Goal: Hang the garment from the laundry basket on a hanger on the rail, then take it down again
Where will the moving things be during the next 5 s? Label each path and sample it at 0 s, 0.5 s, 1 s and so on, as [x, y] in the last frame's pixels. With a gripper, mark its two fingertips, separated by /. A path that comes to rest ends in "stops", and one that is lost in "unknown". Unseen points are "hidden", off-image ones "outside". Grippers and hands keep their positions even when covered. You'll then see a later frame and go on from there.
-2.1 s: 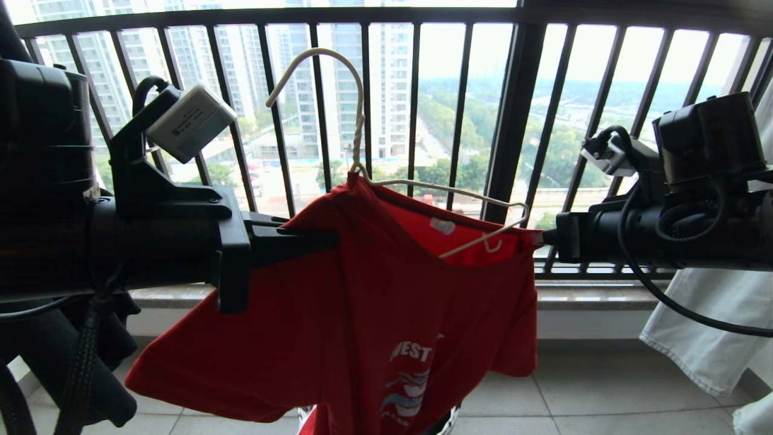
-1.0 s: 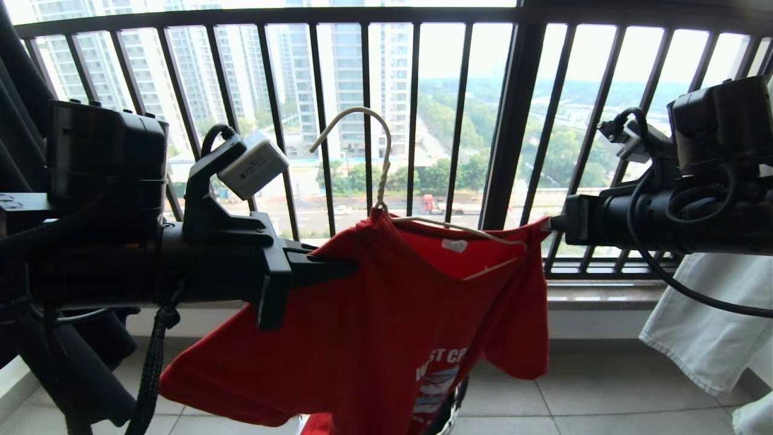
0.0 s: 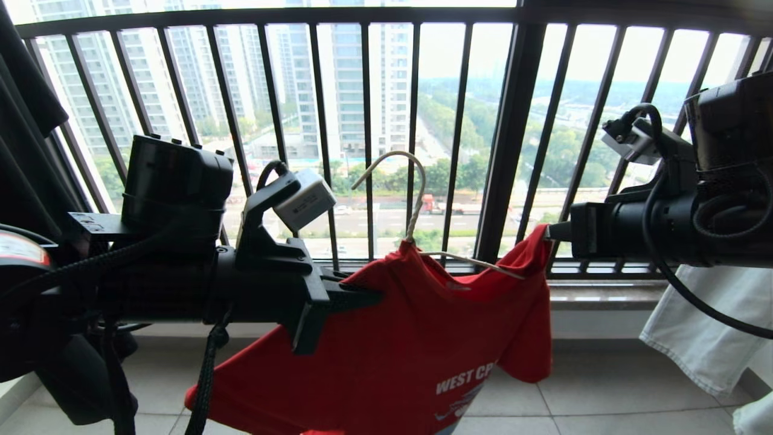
red T-shirt: [393, 348] [387, 344] [389, 338] [398, 347] [412, 355] [429, 362] [445, 368] [451, 362] [422, 330] [407, 296] [403, 275]
white wire hanger: [408, 256] [402, 248] [396, 242] [407, 258] [421, 272] [438, 285] [450, 294] [447, 284] [425, 243] [408, 196] [400, 165]
robot's left gripper: [379, 287]/[383, 292] [371, 278]/[375, 283] [366, 268]/[370, 272] [379, 285]/[382, 289] [397, 312]/[401, 317] [418, 329]/[422, 334] [430, 329]/[434, 334] [433, 323]/[437, 328] [409, 277]/[413, 281] [391, 233]/[396, 236] [392, 210]/[397, 212]
robot's right gripper: [544, 236]/[545, 236] [554, 233]/[555, 233] [558, 235]/[559, 235] [554, 235]/[555, 235] [554, 238]/[555, 237] [542, 254]/[543, 254] [541, 265]/[542, 265] [536, 270]/[537, 270] [513, 193]/[514, 193] [504, 137]/[505, 136] [462, 127]/[463, 126]

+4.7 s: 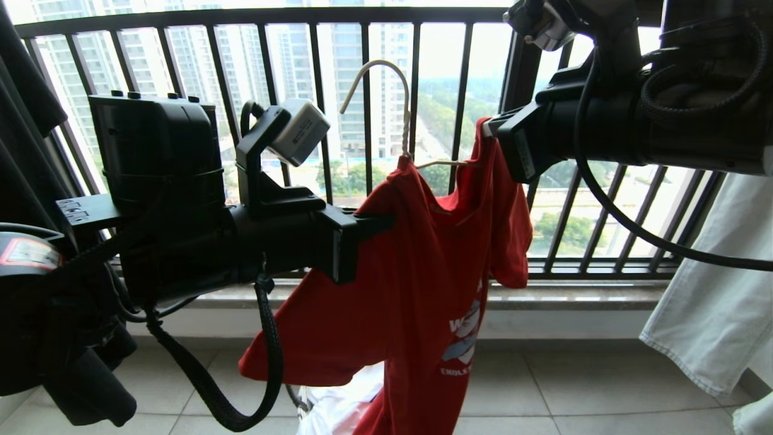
red T-shirt: [405, 280] [401, 271] [398, 263] [394, 263] [391, 261] [388, 255] [387, 262] [388, 275] [389, 288] [387, 301] [381, 315]
white wire hanger: [401, 173] [400, 158] [398, 145] [397, 147] [393, 141] [388, 128] [384, 136] [379, 154] [375, 173] [378, 189] [383, 205]
robot's left gripper: [390, 212]/[395, 215] [387, 203]/[393, 205] [383, 181]/[388, 183] [385, 184]/[391, 186] [385, 184]/[390, 186] [376, 154]/[382, 155] [363, 145]/[369, 146] [367, 185]/[371, 186] [354, 214]/[356, 217] [355, 235]/[356, 238] [358, 251]/[360, 255]
robot's right gripper: [486, 130]/[487, 130] [452, 127]/[453, 126] [439, 118]/[441, 117] [413, 125]/[415, 123] [396, 136]/[414, 122] [384, 145]/[445, 97] [463, 140]/[513, 99] [550, 102]/[552, 100] [575, 141]/[593, 121] [557, 219]/[592, 145] [543, 261]/[556, 165]

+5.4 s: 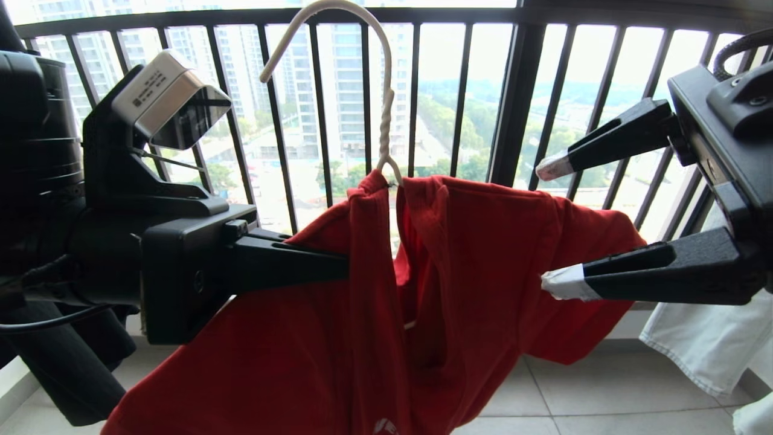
red T-shirt: [384, 317] [388, 319] [393, 321] [405, 321] [417, 320] [413, 319] [413, 316] [416, 309] [418, 296] [415, 279] [447, 256]
white wire hanger: [386, 203] [389, 205] [391, 208] [389, 215] [386, 222] [384, 220] [380, 213] [376, 197] [374, 173] [376, 145] [402, 117]
robot's left gripper: [362, 255]/[363, 259] [373, 280]/[374, 285] [362, 279]/[362, 285] [351, 280]/[351, 287] [346, 276]/[345, 283] [343, 271]/[343, 278] [328, 250]/[328, 258] [319, 225]/[317, 274] [265, 159]/[268, 194] [242, 129]/[255, 142] [188, 78]/[188, 77]
robot's right gripper: [550, 285]/[543, 176] [528, 294]/[523, 191] [530, 323]/[512, 211] [532, 309]/[514, 223] [521, 264]/[520, 257] [519, 262]/[517, 254] [506, 255]/[505, 248] [499, 257]/[498, 251] [483, 247]/[483, 242] [476, 217]/[476, 213] [497, 188]/[498, 184]

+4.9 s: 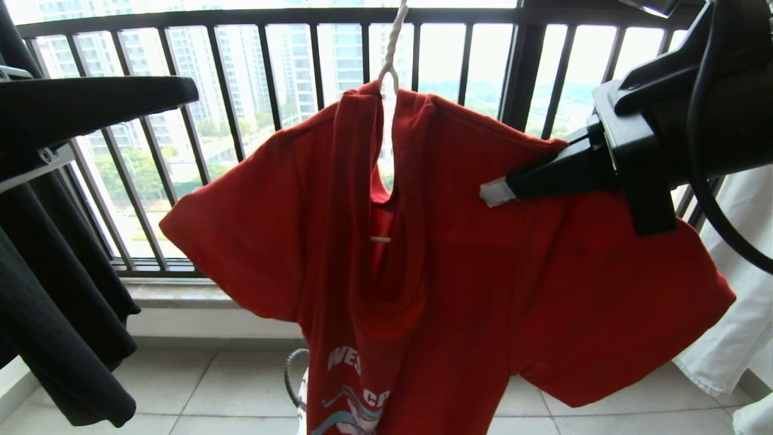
red T-shirt: [437, 256] [511, 254] [574, 255] [625, 258] [636, 267] [642, 267] [647, 263] [649, 260] [647, 265] [649, 276] [649, 278]
white wire hanger: [391, 118] [473, 105] [568, 107] [656, 115] [697, 133] [721, 137] [741, 134] [748, 131] [747, 135] [743, 155] [744, 162]
robot's left gripper: [191, 82]/[191, 82] [165, 134]/[165, 134] [125, 139]/[125, 139] [98, 130]/[97, 130] [84, 108]/[86, 108] [85, 101]/[87, 101] [85, 102]/[87, 102] [83, 100]/[85, 100] [79, 97]/[81, 97] [73, 95]/[75, 95] [70, 94]/[71, 93]
robot's right gripper: [488, 193]/[490, 189] [545, 178]/[548, 176] [653, 176]/[656, 173] [724, 207]/[728, 205] [772, 230]/outside outside outside outside outside outside outside

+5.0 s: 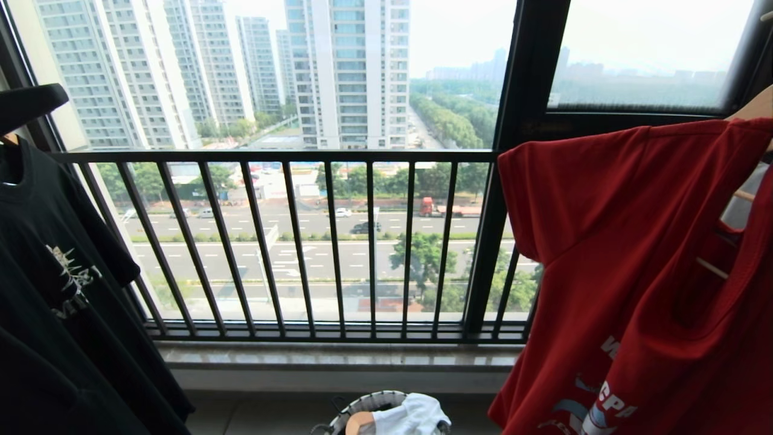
red T-shirt: [649, 278] [649, 278] [649, 278] [647, 278] [639, 278] [620, 284] [580, 290] [551, 284] [539, 284] [527, 284] [517, 277]
white wire hanger: [744, 162] [746, 162] [746, 162] [745, 162] [725, 158] [666, 168] [594, 172] [535, 156] [517, 154] [502, 153] [492, 146]
robot's left gripper: [70, 94]/[71, 93] [53, 85]/[55, 85] [40, 78]/[42, 78] [36, 76]/[38, 76] [34, 75]/[35, 74] [29, 67]/[31, 67] [19, 60]/[21, 59] [6, 54]/[7, 53] outside/[0, 50] outside outside
robot's right gripper: outside outside outside outside outside [723, 267]/[726, 264] [646, 267]/[649, 264] [584, 245]/[587, 242] [552, 242]/[556, 239] [539, 230]/[543, 227] [538, 217]/[542, 215]

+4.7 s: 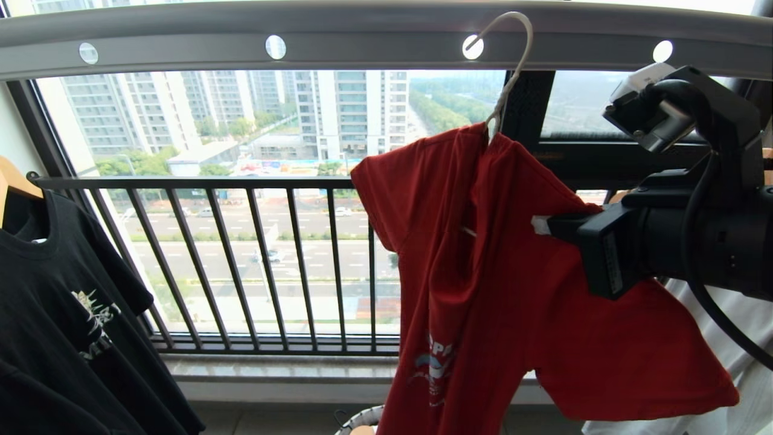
red T-shirt: [522, 284] [514, 275] [500, 282] [487, 288] [480, 290] [478, 291] [478, 291] [480, 291] [483, 292] [486, 296] [489, 299]
white wire hanger: [495, 152] [489, 146] [475, 155] [462, 163] [456, 166] [458, 166] [459, 167] stops
robot's right gripper: [540, 225]/[544, 223] [533, 216]/[537, 214] [522, 220]/[526, 218] [504, 222]/[507, 219] [490, 232]/[506, 222] [489, 281]/[533, 250] [534, 333]/[591, 294] [574, 353]/[621, 319] [609, 349]/[610, 348] [617, 374]/[618, 373] [625, 404]/[626, 403]

